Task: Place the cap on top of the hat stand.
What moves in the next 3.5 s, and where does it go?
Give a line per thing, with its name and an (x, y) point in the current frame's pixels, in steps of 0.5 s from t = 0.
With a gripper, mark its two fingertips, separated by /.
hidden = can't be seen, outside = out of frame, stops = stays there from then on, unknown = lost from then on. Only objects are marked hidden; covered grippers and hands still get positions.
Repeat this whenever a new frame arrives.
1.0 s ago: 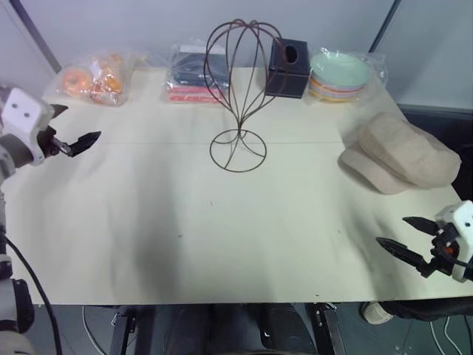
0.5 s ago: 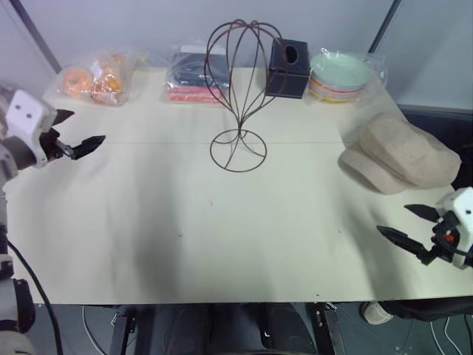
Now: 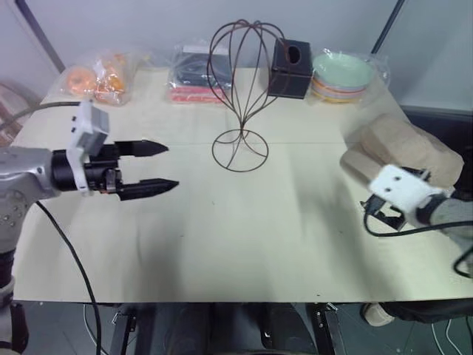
beige cap: (401, 153) (402, 151) (403, 148) (384, 128) (247, 6) (234, 74) (239, 78) (237, 78)
left gripper: (169, 149)/(180, 183) (193, 153)/(203, 188) (205, 151)/(217, 187) (191, 140)/(206, 175) (116, 97)/(142, 122) (109, 100)/(137, 126) (124, 104)/(150, 133) (140, 116)/(163, 146)
right gripper: (390, 169)/(361, 200) (378, 164)/(358, 184) (372, 158)/(358, 171) (367, 137)/(363, 143) (282, 13)/(287, 22) (259, 109)/(264, 122) (265, 101)/(260, 144) (316, 129)/(297, 169)

